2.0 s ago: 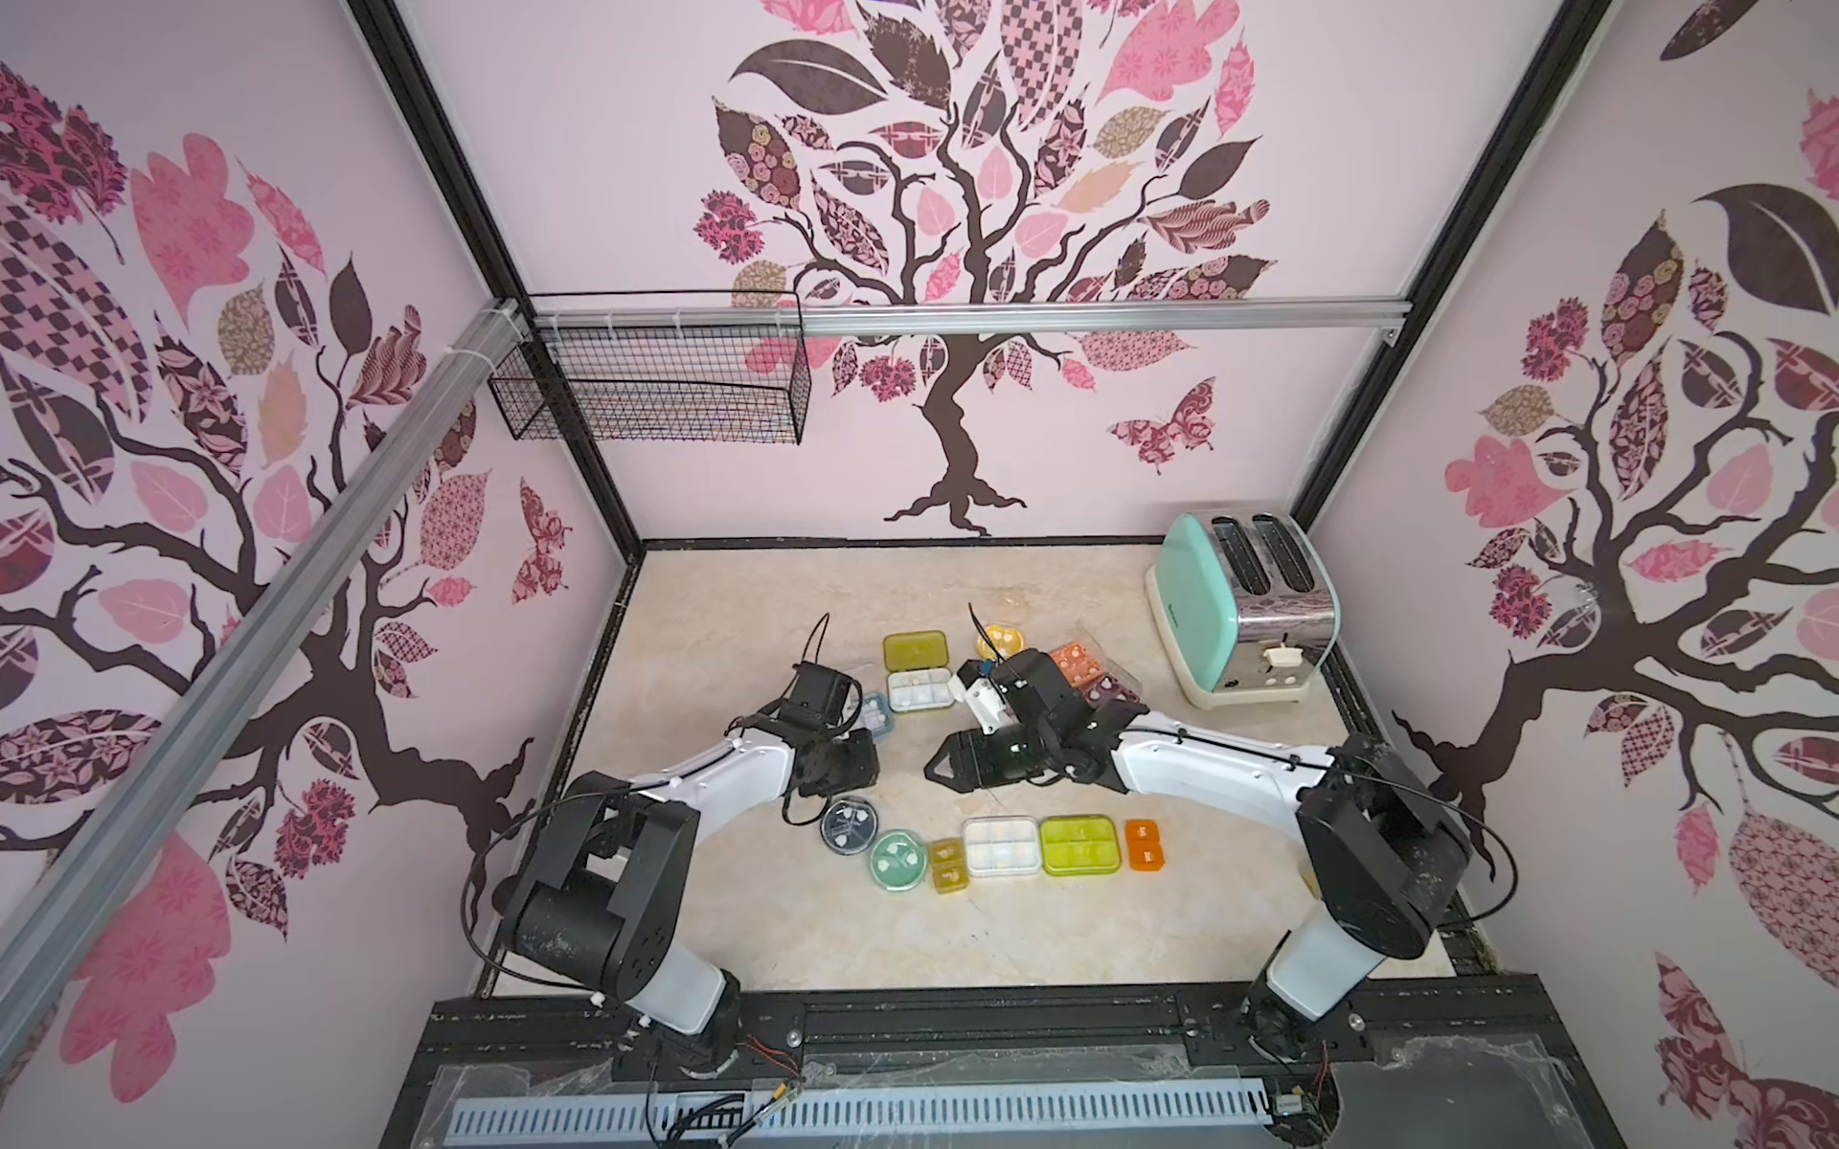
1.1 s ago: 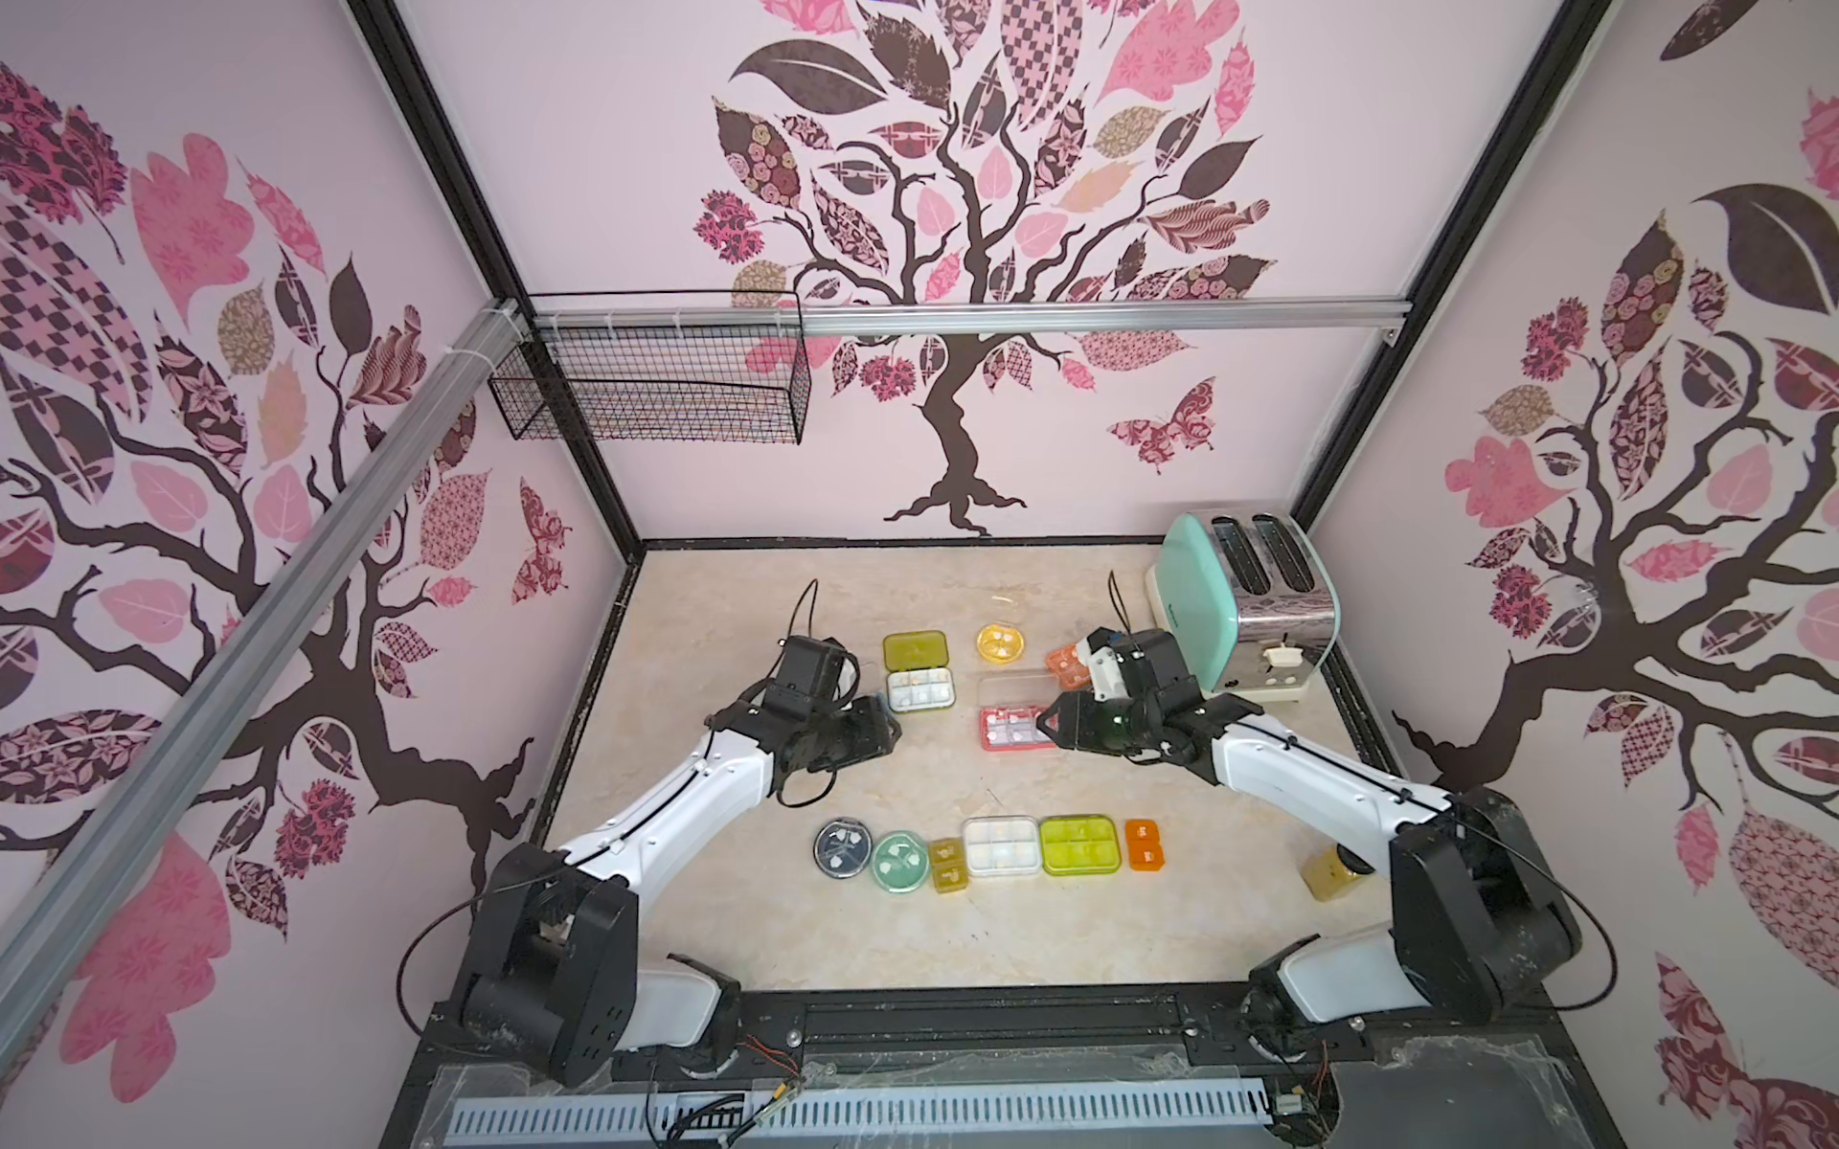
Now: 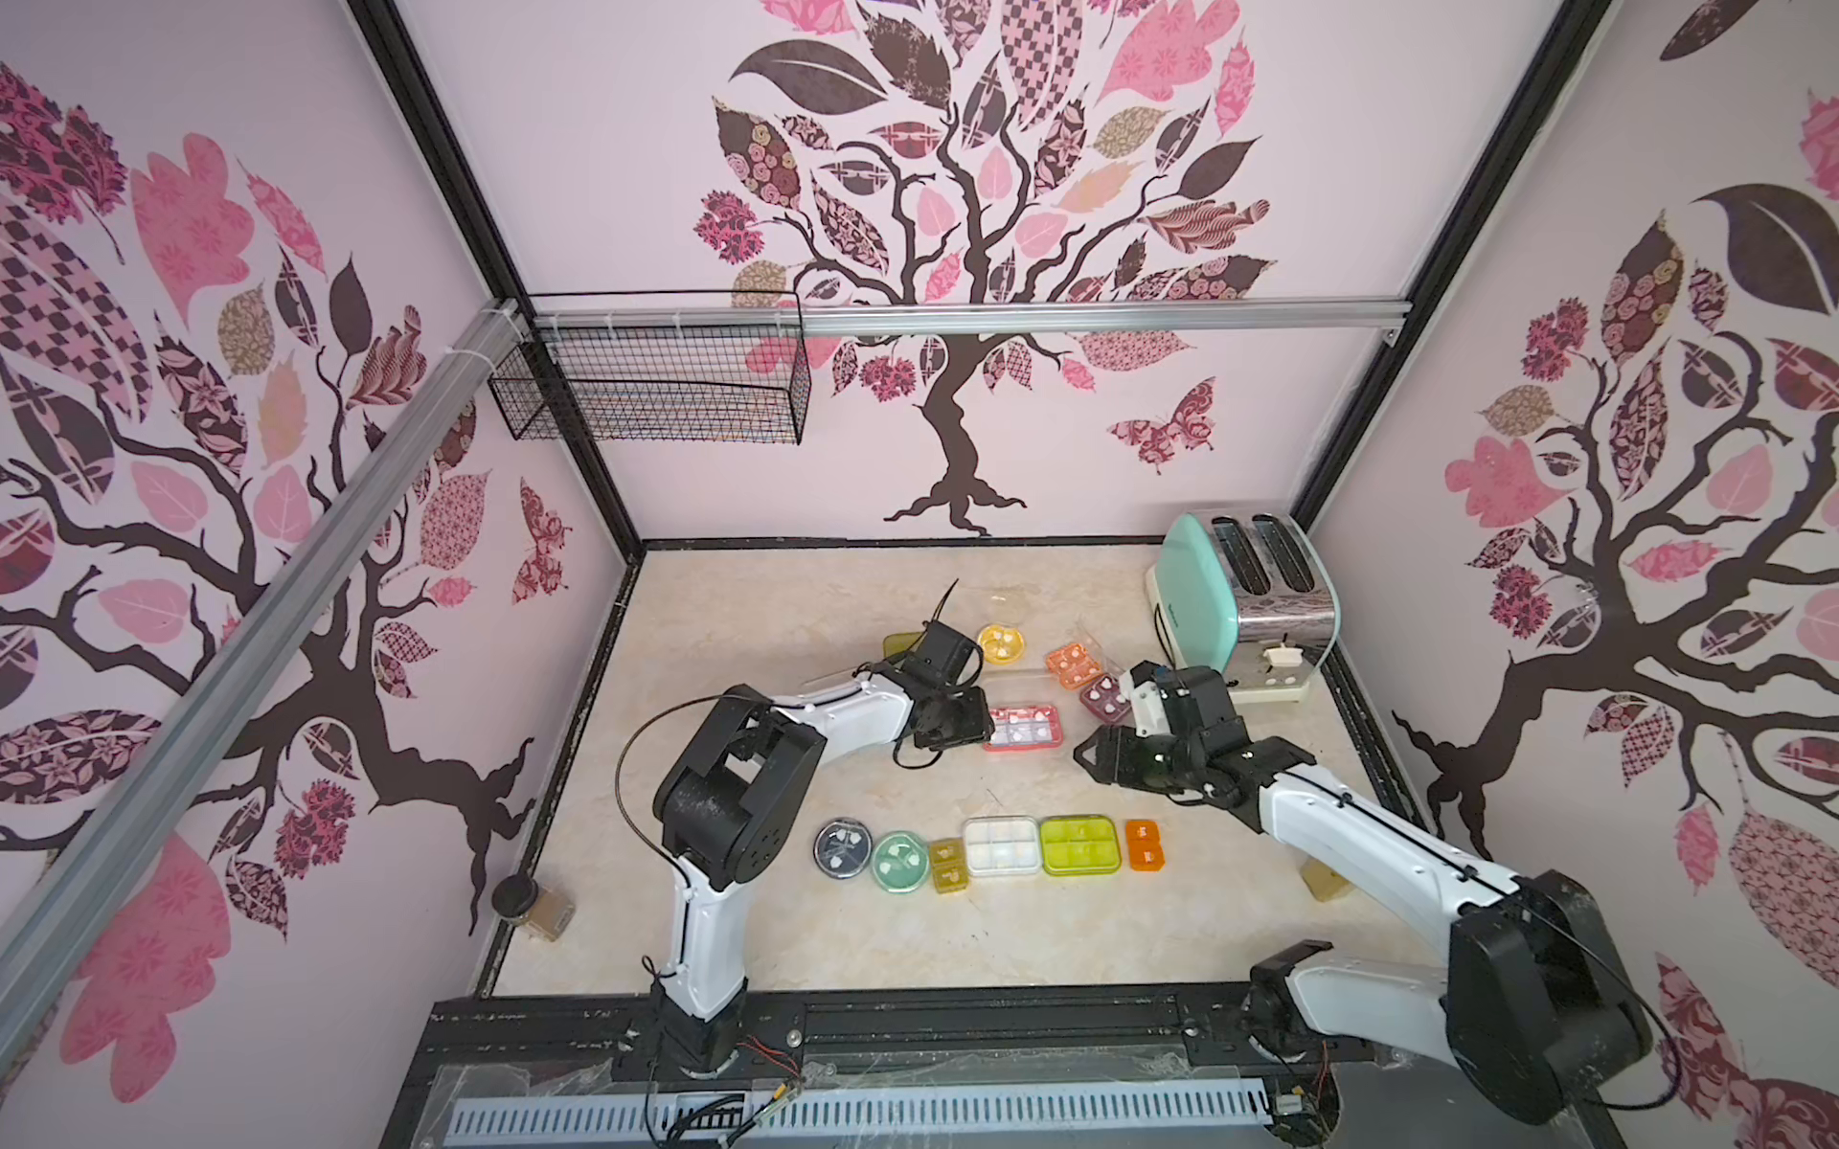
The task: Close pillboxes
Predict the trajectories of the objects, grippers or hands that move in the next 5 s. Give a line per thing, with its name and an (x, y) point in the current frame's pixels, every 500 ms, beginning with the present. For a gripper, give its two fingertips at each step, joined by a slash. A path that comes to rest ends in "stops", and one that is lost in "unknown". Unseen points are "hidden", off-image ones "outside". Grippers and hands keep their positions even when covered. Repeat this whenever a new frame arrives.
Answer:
pink rectangular pillbox: (1023, 721) (1017, 724) (988, 741) (976, 753) stops
robot's left gripper: (965, 732)/(992, 727) (968, 738)/(981, 736) (941, 763)/(950, 762) (927, 771)/(939, 770) (920, 772)/(940, 771) (923, 806)/(940, 805) (923, 792)/(938, 791) (925, 788)/(938, 786) (924, 785)/(937, 783) (901, 769)/(935, 767) (914, 761)/(955, 761)
robot's right gripper: (1076, 753)/(1106, 756) (1076, 753)/(1107, 757) (1064, 758)/(1091, 762) (1026, 700)/(1052, 699) (991, 707)/(1018, 676) (978, 700)/(995, 673) (974, 716)/(988, 694) (975, 718)/(985, 704) (976, 744)/(986, 730) (979, 730)/(1012, 712) (994, 750)/(1031, 745)

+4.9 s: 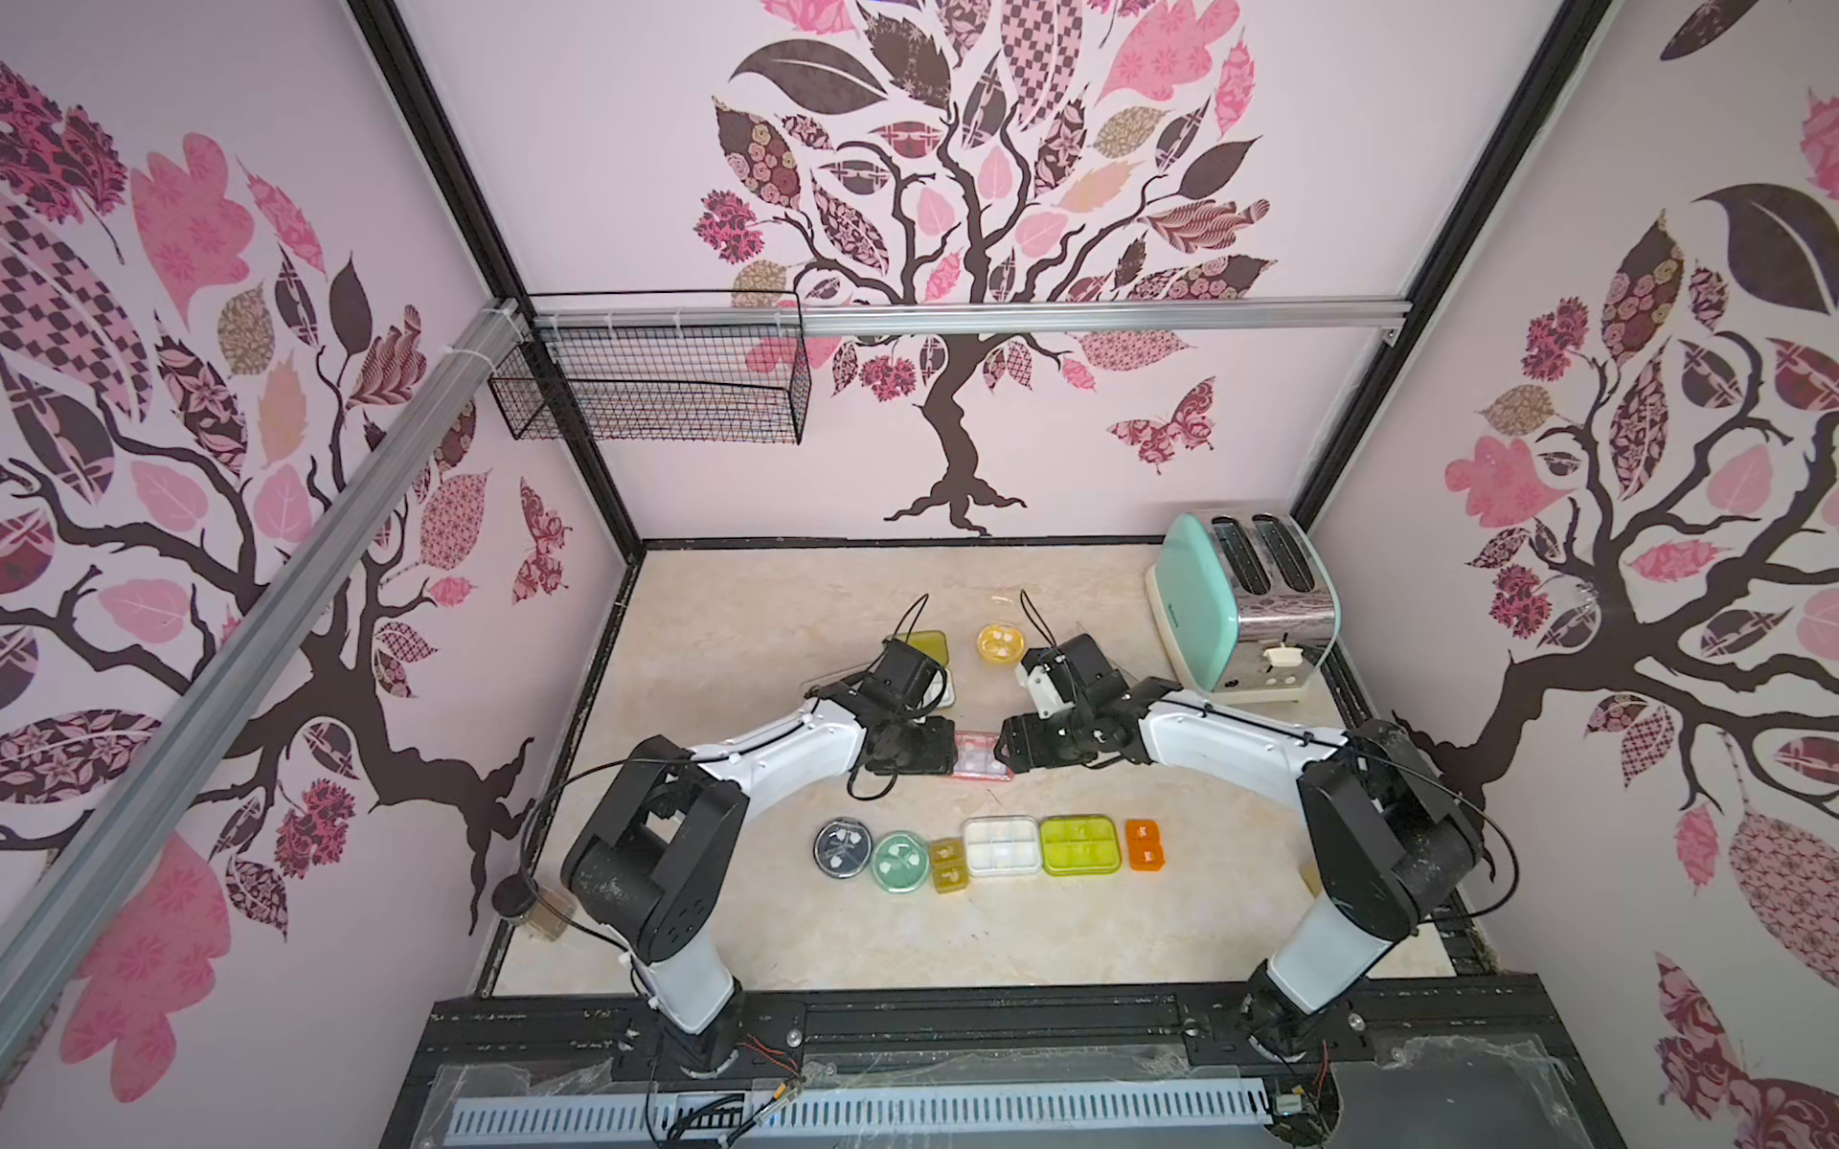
pink rectangular pillbox: (971, 755) (971, 755) (971, 755) (972, 755) (973, 755) (990, 760) (1040, 772) (1083, 778) stops
robot's left gripper: (915, 757)/(955, 757) (918, 769)/(953, 768) (928, 766)/(957, 766) (929, 764)/(958, 763) (924, 720)/(960, 719) (938, 746)/(967, 746) (999, 779)/(1025, 778) (1038, 778)/(1064, 778) (1021, 761)/(1051, 762) (943, 753)/(974, 752) (942, 755)/(972, 754)
robot's right gripper: (994, 751)/(1034, 743) (991, 762)/(1025, 759) (989, 760)/(1016, 757) (982, 761)/(1017, 758) (1014, 718)/(1054, 717) (1086, 716)/(1125, 721) (1091, 720)/(1129, 725) (1096, 714)/(1132, 720) (1124, 654)/(1149, 652) (1112, 643)/(1142, 631) (1112, 660)/(1133, 651)

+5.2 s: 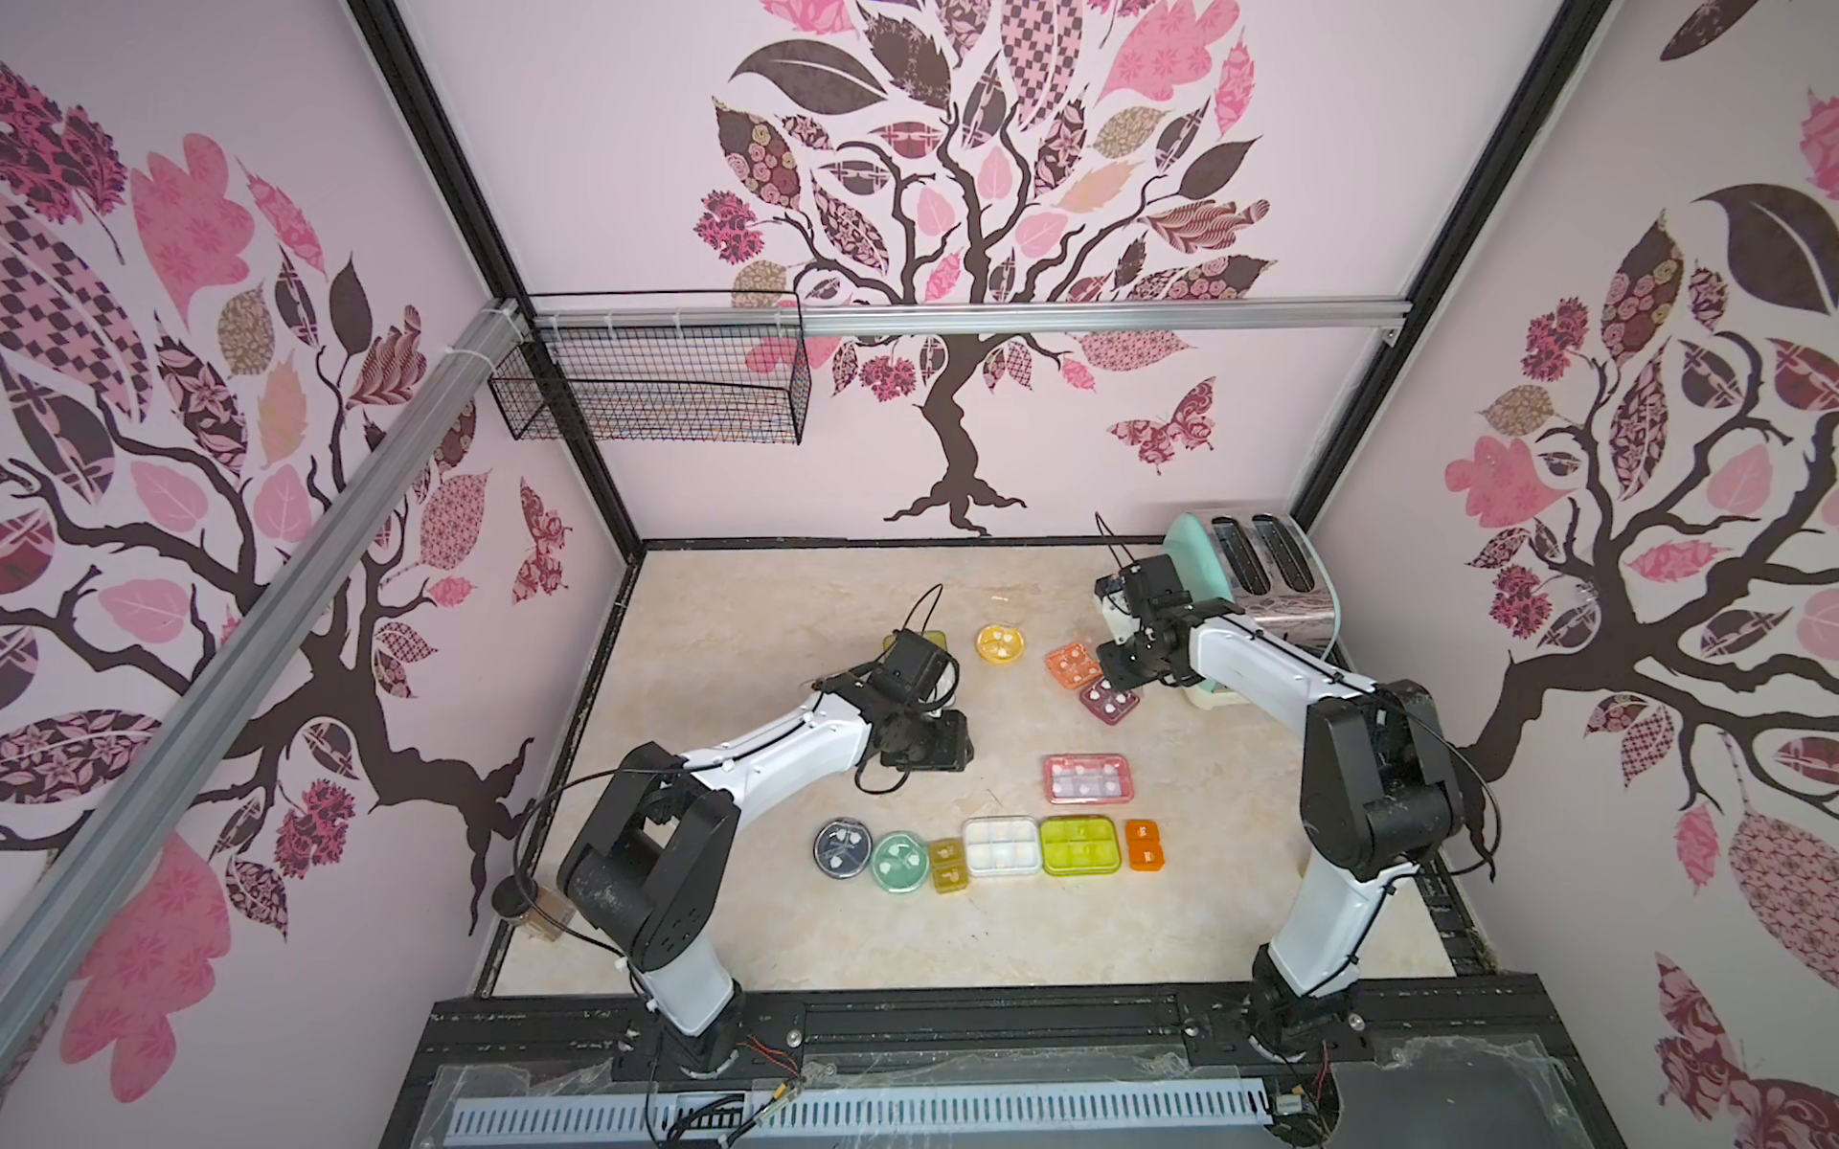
maroon square pillbox: (1109, 698) (1109, 698) (1098, 697) (1086, 704) (1084, 705) (1072, 712) (1046, 721) (1031, 721) stops
robot's left gripper: (941, 755)/(971, 755) (942, 754)/(972, 754) (944, 754)/(974, 754) (945, 754)/(975, 754) (947, 748)/(976, 747) (949, 748)/(978, 747) (961, 736)/(993, 731) (976, 709)/(1030, 697) (976, 713)/(1031, 705) (987, 713)/(1033, 706) (993, 721)/(1024, 715)
robot's right gripper: (1114, 665)/(1129, 659) (1120, 662)/(1129, 658) (1124, 660)/(1128, 658) (1120, 656)/(1129, 652) (1111, 664)/(1129, 663) (1094, 682)/(1114, 681) (1074, 711)/(1094, 712) (1057, 707)/(1081, 710) (1043, 711)/(1066, 713) stops

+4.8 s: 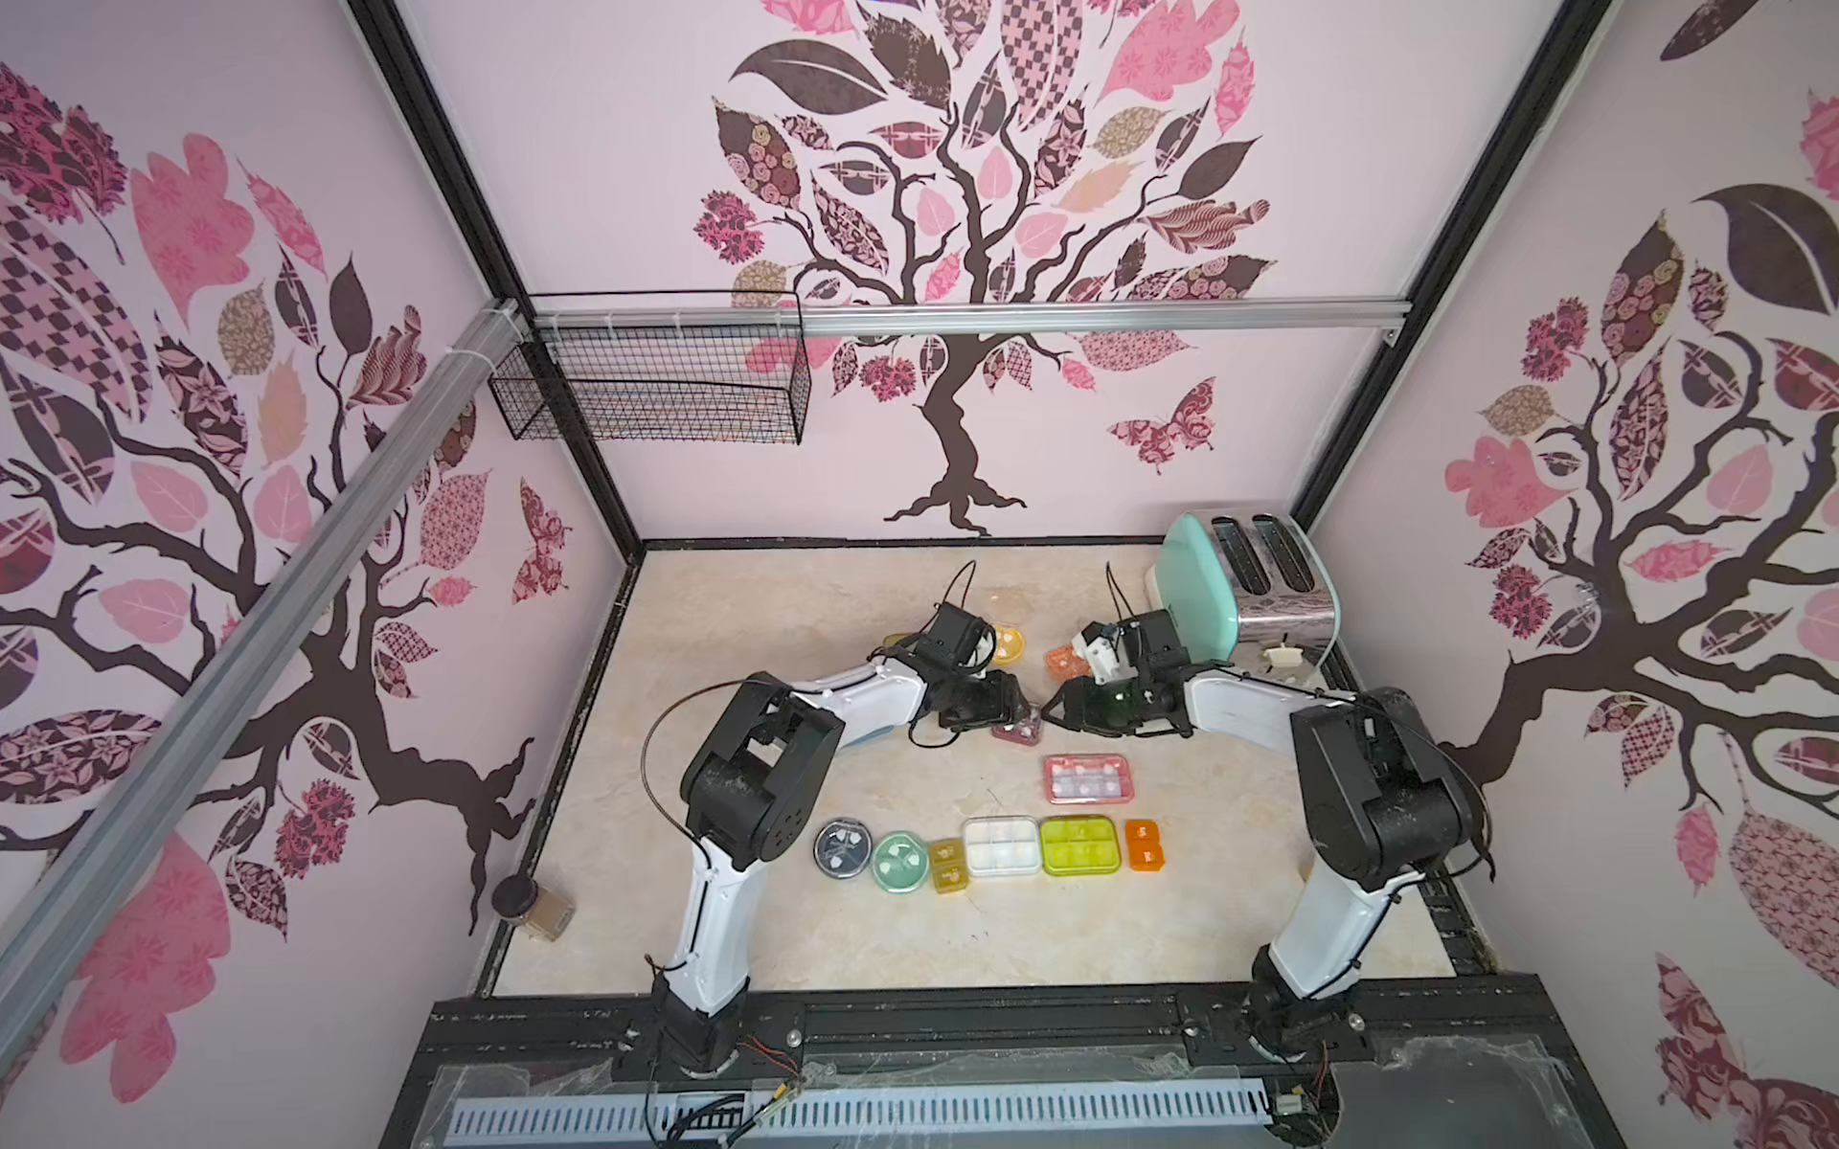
maroon square pillbox: (1017, 724) (1022, 722) (1025, 721) (1026, 721) (1022, 738) (1018, 751) (1015, 758) (1014, 771) stops
robot's left gripper: (993, 716)/(1026, 710) (994, 721)/(1020, 716) (998, 723)/(1015, 719) (990, 712)/(1013, 709) (1020, 692)/(1031, 692) (1010, 713)/(1019, 713) (997, 730)/(1006, 730) (1010, 739)/(1020, 740) (988, 712)/(1008, 714) (827, 707)/(860, 698) (777, 746)/(821, 722)
robot's right gripper: (1041, 712)/(1063, 714) (1034, 701)/(1053, 704) (1036, 696)/(1055, 699) (1045, 703)/(1063, 705) (1061, 719)/(1065, 720) (1050, 725)/(1057, 726) (1033, 726)/(1040, 726) (1025, 737)/(1033, 736) (1031, 726)/(1046, 725) (1024, 717)/(1055, 713) (1025, 729)/(1074, 723)

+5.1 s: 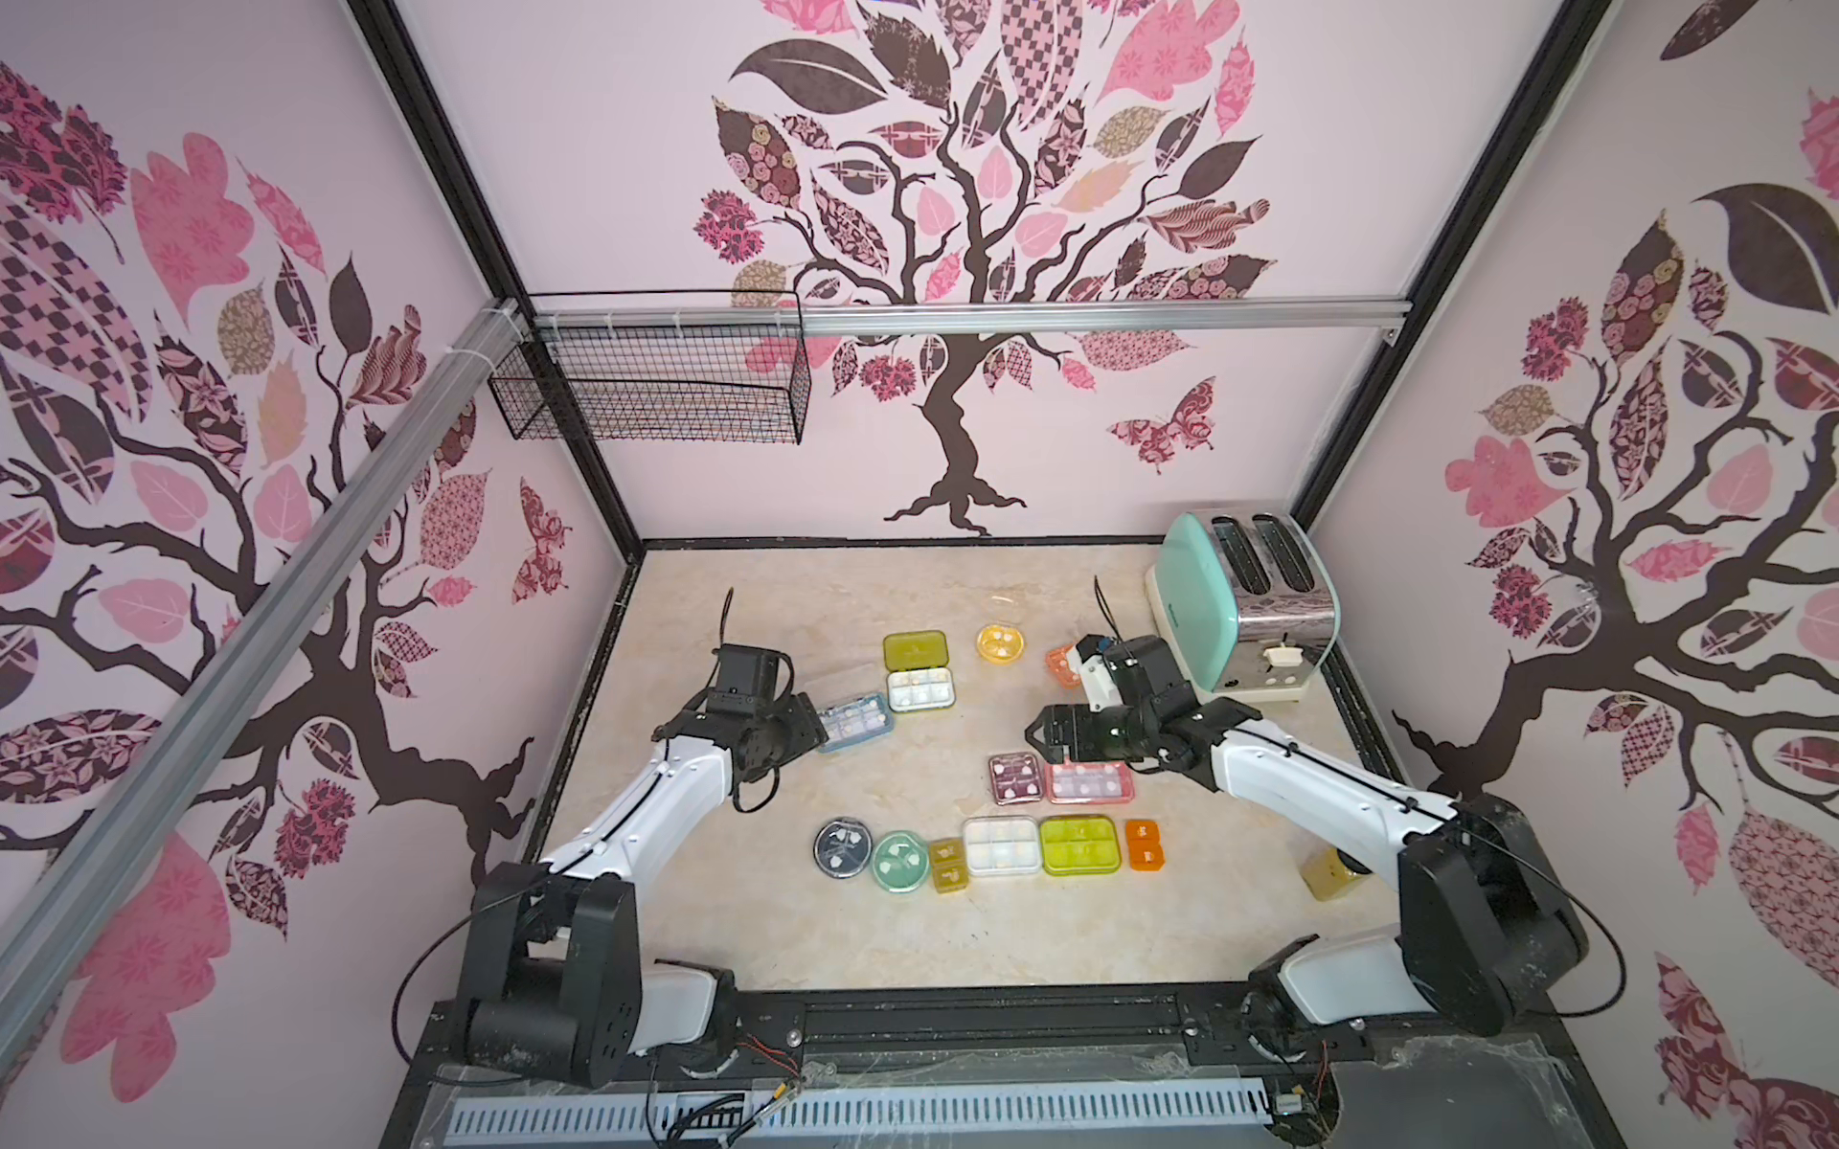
light blue rectangular pillbox: (851, 718) (851, 718) (851, 718) (848, 718) (848, 725) (870, 742) (907, 753) (953, 739) stops
robot's left gripper: (778, 747)/(819, 724) (771, 745)/(808, 722) (788, 738)/(814, 722) (796, 735)/(814, 724) (801, 730)/(807, 727) (822, 748)/(828, 746) (867, 753)/(872, 752) (914, 735)/(919, 735) (905, 735)/(914, 735) (897, 724)/(917, 723) (885, 772)/(914, 771)
robot's right gripper: (1025, 735)/(1075, 728) (1027, 750)/(1083, 740) (1033, 760)/(1089, 751) (1032, 760)/(1088, 751) (1032, 759)/(1088, 751) (1032, 759)/(1088, 751) (1028, 760)/(1084, 752) (1025, 760)/(1078, 752) (1021, 763)/(1074, 754) (1004, 719)/(1056, 705) (969, 679)/(1016, 656)

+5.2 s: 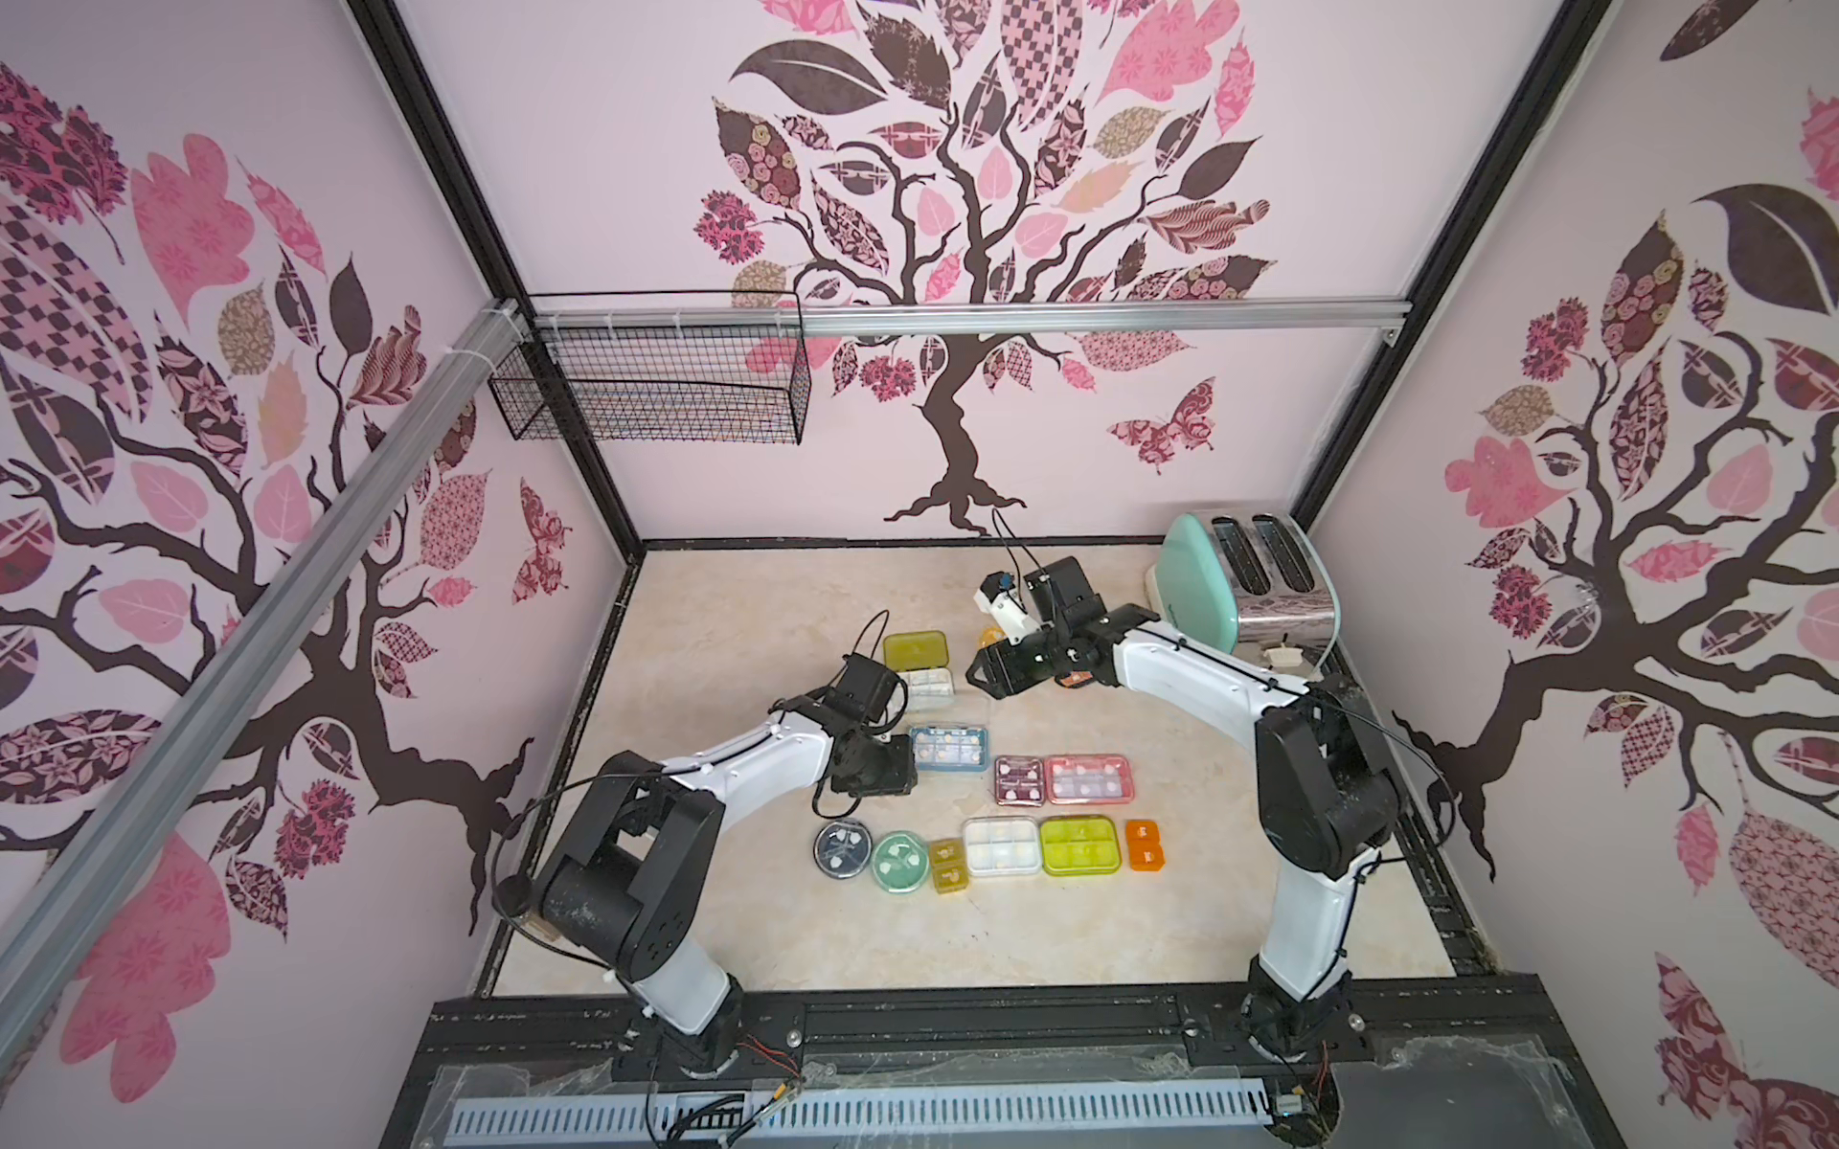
robot's left gripper: (891, 782)/(915, 781) (895, 783)/(916, 782) (896, 779)/(915, 778) (893, 782)/(912, 780) (875, 756)/(926, 753) (885, 753)/(933, 752) (894, 754)/(931, 753) (905, 753)/(933, 751) (910, 750)/(931, 748) (912, 750)/(930, 747) (902, 765)/(937, 761)
robot's right gripper: (966, 674)/(993, 659) (954, 687)/(969, 679) (956, 703)/(967, 697) (956, 735)/(967, 729) (954, 733)/(988, 720) (960, 737)/(994, 725) stops

